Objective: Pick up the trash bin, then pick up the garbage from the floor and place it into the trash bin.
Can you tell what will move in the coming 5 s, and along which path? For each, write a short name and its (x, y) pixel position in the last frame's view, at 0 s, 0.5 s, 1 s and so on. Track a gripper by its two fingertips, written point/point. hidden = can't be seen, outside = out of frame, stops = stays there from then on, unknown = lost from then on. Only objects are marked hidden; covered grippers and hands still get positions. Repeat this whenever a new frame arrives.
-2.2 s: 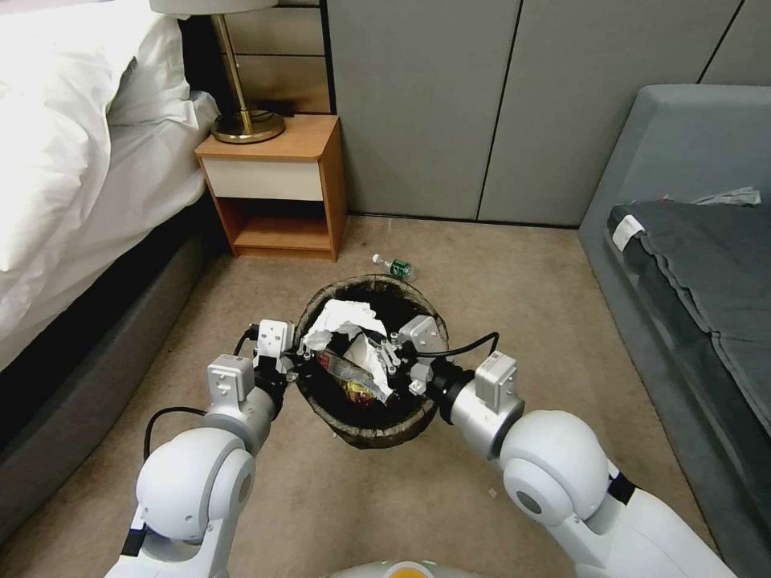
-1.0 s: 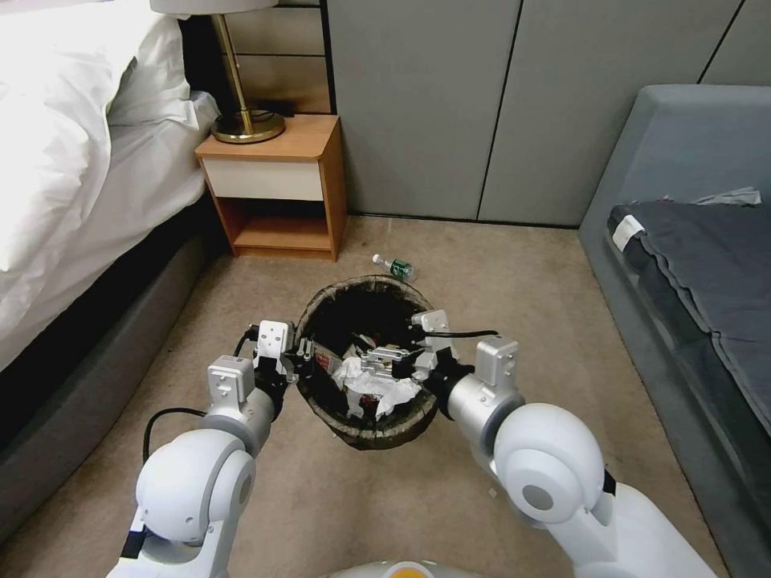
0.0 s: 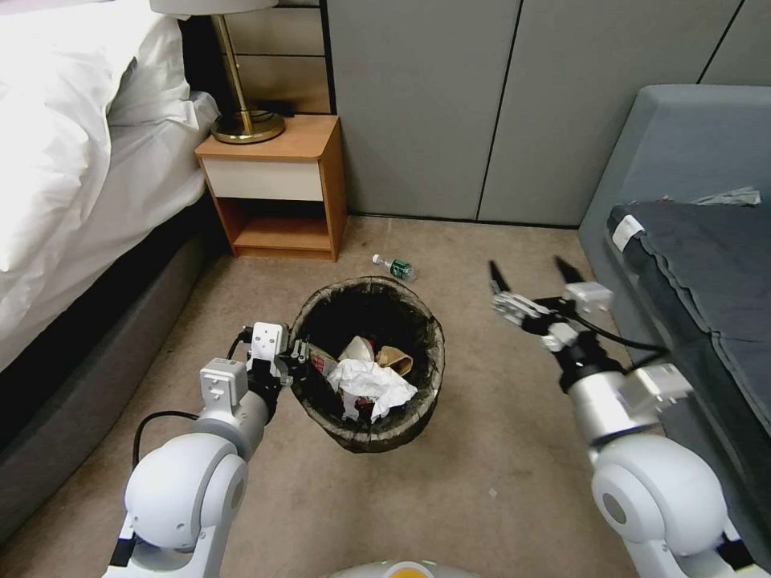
trash bin with black liner: (366, 364) (362, 365) (359, 365) (353, 366) (347, 367) stops
crumpled white tissue: (371, 387) (366, 387) (364, 388) (358, 389) (352, 389) stops
plastic bottle with green label: (395, 267) (395, 267) (395, 267) (395, 277) (395, 287) (395, 295) hidden hidden hidden hidden (407, 371)
crushed red paper tub: hidden hidden hidden hidden hidden (277, 404) (271, 431) (265, 458) (258, 495) (249, 529) (254, 523)
robot's left gripper: (304, 323)/(305, 323) (298, 325)/(300, 325) (296, 325)/(298, 325) (296, 325)/(297, 326) (293, 326)/(294, 326) (280, 329)/(281, 329) stops
robot's right gripper: (562, 259)/(498, 264) (608, 311)/(540, 313) (614, 327)/(546, 328) (614, 329)/(547, 329) (609, 330)/(542, 330) (606, 332)/(540, 331) (606, 332)/(540, 332) (604, 334)/(539, 333) stops

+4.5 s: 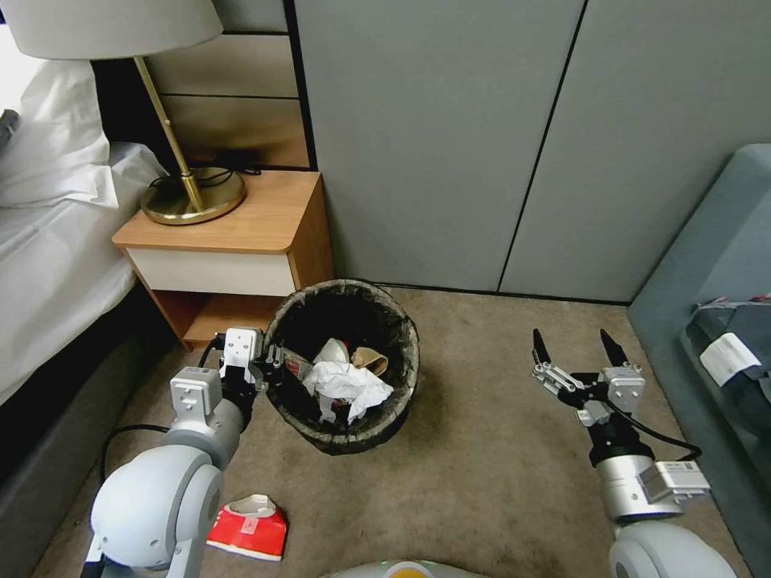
plastic bottle with green label: hidden (407, 371) (418, 372) (436, 375) (455, 379) (473, 383) stops
crushed red paper tub: (249, 529) (254, 523) (265, 515) (280, 504) (296, 496) (311, 488) stops
robot's right gripper: (602, 333)/(537, 332) (599, 331)/(534, 330) (597, 333)/(533, 333) (596, 337)/(534, 336) (599, 339)/(537, 338) (598, 339)/(536, 338) (562, 342)/(512, 340) (526, 358)/(484, 356) (516, 365)/(477, 362) (509, 371)/(471, 369) (505, 383)/(468, 382)

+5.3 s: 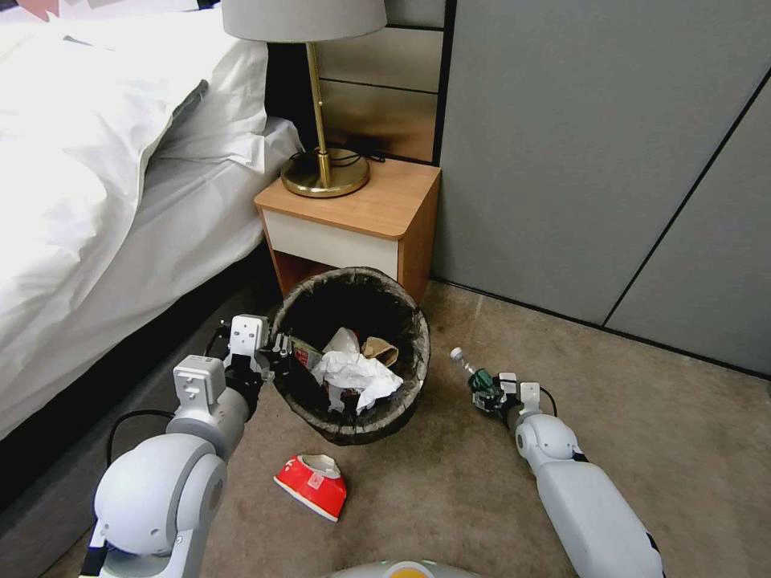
plastic bottle with green label: (479, 380) (483, 373) (517, 336) (536, 276) (453, 269) (385, 307) (370, 329) (372, 341) (371, 346) (367, 346) (360, 346)
robot's right gripper: (503, 389)/(474, 388) (495, 385)/(482, 385) (531, 350)/(516, 350) (555, 294)/(537, 296) (483, 283)/(464, 288) (403, 334)/(386, 343) (390, 353)/(363, 369) (414, 337)/(364, 364) (422, 323)/(371, 348) (537, 273)/(474, 283) (616, 315)/(545, 320)

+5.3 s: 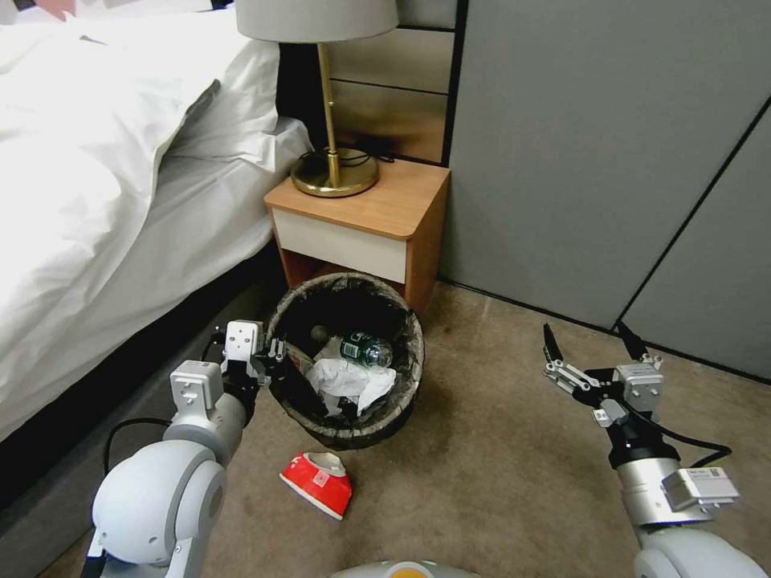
crushed red paper tub: (319, 483) (354, 477) (388, 471) (422, 470) (456, 477) (463, 478) stops
robot's right gripper: (618, 323)/(547, 328) (617, 331)/(548, 335) (616, 334)/(548, 337) (609, 344)/(542, 347) (601, 354)/(537, 358) (571, 395)/(516, 400) (537, 445)/(490, 451) (525, 450)/(481, 454) (511, 451)/(469, 454) (499, 461)/(458, 463) (493, 467)/(456, 470)

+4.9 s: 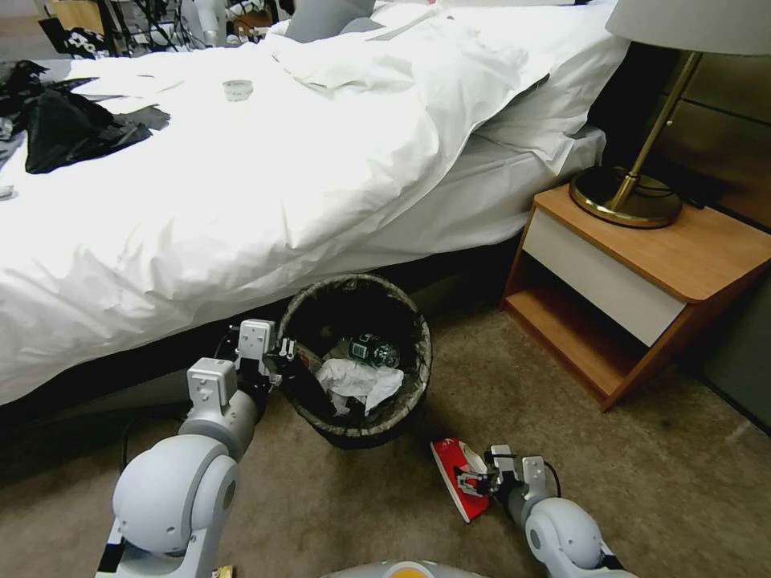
crushed red paper tub: (463, 478) (463, 475) (463, 471) (478, 420) (475, 340) (447, 290) (403, 304) (381, 328) (385, 360) (372, 374) (367, 374)
robot's right gripper: (495, 467)/(455, 470) (483, 463)/(463, 465) (472, 461)/(471, 461) (485, 432)/(485, 432) (495, 324)/(495, 324) (471, 255)/(470, 255) (423, 263)/(422, 263) (385, 309)/(385, 309) (399, 309)/(381, 319) (430, 283)/(382, 308) (542, 247)/(478, 256)

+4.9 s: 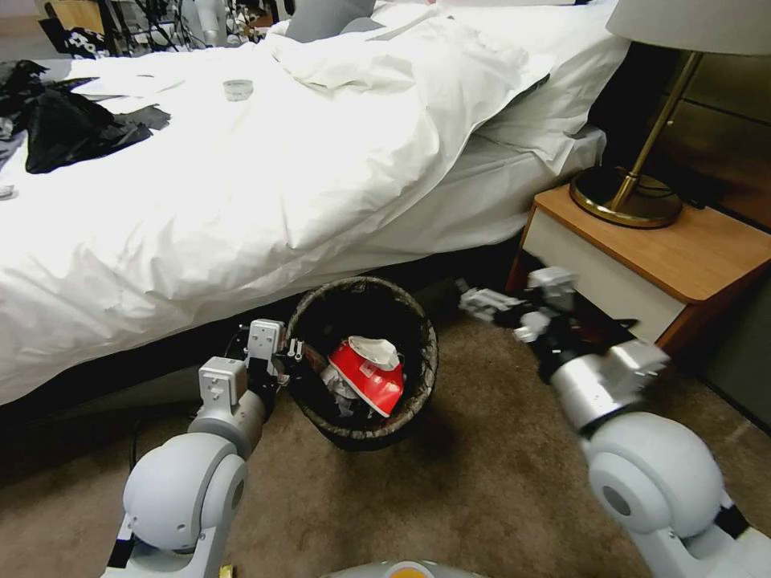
trash bin with black liner: (361, 362) (358, 364) (355, 364) (353, 364) (353, 364) (353, 364) (354, 364) (354, 364) (354, 363) (350, 362) (341, 365)
crumpled white tissue: (358, 390) (354, 391) (351, 391) (350, 391) (349, 391) (349, 391) (349, 391) (349, 391) (349, 391) (345, 390) (337, 393)
crushed red paper tub: (367, 373) (365, 374) (362, 374) (361, 374) (360, 374) (360, 374) (360, 374) (360, 374) (360, 374) (357, 373) (348, 376)
robot's left gripper: (299, 321)/(300, 322) (294, 323)/(295, 323) (290, 323)/(292, 323) (289, 323)/(291, 324) (289, 323)/(290, 324) (289, 324)/(291, 325) (290, 325)/(291, 325) (290, 324)/(291, 324) (290, 323)/(291, 323) (285, 322)/(287, 323) (278, 325)/(279, 325)
robot's right gripper: (511, 252)/(450, 266) (589, 291)/(521, 297) (588, 316)/(522, 321) (591, 323)/(525, 327) (595, 327)/(529, 330) (603, 329)/(537, 331) (606, 332)/(540, 333) (606, 334)/(541, 335) (604, 340)/(540, 341) (592, 362)/(533, 366) (543, 393)/(496, 409)

